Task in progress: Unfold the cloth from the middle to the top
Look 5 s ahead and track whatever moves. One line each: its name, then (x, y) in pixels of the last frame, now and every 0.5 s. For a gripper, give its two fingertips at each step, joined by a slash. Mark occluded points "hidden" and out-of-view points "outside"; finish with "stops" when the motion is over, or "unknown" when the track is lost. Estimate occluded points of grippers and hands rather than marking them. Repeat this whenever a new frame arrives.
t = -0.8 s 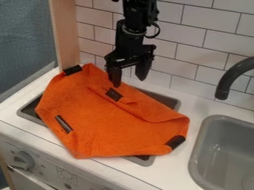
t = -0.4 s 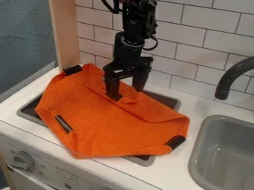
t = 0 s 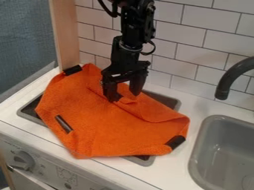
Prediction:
orange cloth: (107, 117) (107, 117) (107, 117) (107, 117) (108, 117) (110, 114) (113, 111) stops
black robot gripper: (111, 102)/(136, 96) (116, 104)/(133, 100) (120, 106)/(130, 104) (123, 107)/(129, 106) (128, 105)/(133, 103) (141, 91)/(146, 90) (152, 82)/(157, 81) (156, 83)/(161, 82) (151, 89)/(164, 83) (146, 93)/(168, 83) (145, 92)/(169, 82)

